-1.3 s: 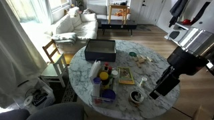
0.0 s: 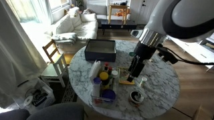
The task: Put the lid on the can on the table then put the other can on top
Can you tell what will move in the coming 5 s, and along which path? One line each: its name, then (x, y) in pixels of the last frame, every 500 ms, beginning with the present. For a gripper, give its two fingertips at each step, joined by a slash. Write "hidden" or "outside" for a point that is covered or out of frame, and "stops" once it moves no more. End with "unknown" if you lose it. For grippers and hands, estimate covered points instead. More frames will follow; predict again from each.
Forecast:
gripper: (130, 71)/(129, 81) (123, 73)/(123, 82) (123, 73)/(123, 82) (119, 79)/(119, 90) (115, 81)/(115, 92) (113, 84)/(112, 93) (113, 85)/(112, 95) (112, 88)/(111, 94) (112, 89)/(111, 94) (112, 90)/(111, 92) (111, 90)/(111, 90)

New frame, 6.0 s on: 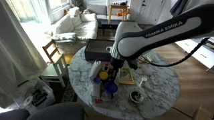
blue plastic lid: (111, 87) (124, 85) (137, 86) (144, 91) (141, 94) (140, 96) (139, 96) (138, 96) stops
gripper: (112, 81)/(112, 81) (122, 79)/(122, 79) (142, 81)/(142, 81) (144, 86)/(144, 86) (145, 88)/(145, 88) (143, 91)/(143, 91) (142, 91)/(142, 91) stops

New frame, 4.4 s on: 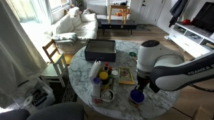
gripper: (141, 91)/(141, 91) (141, 92)/(141, 92) (143, 88)/(138, 92) (143, 79)/(135, 87) (130, 70)/(123, 80) (116, 77)/(111, 89) (113, 80)/(110, 93) (112, 80)/(108, 92) (112, 83)/(108, 93) (111, 86)/(108, 94) (110, 88)/(108, 93)

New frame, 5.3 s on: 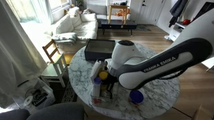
green-labelled can: (106, 97) (107, 96) (107, 95) (108, 95) (109, 92) (110, 88) (112, 83) (119, 80) (130, 86) (138, 93) (138, 93)
gripper: (109, 90)/(108, 91) (109, 89)/(109, 90) (110, 88)/(110, 90) (110, 88)/(110, 89) (111, 86)/(110, 87) (112, 81)/(111, 82) (115, 75)/(114, 76) (122, 70)/(122, 71) (135, 77)/(134, 78) (142, 86)/(141, 87) (142, 85)/(142, 86)

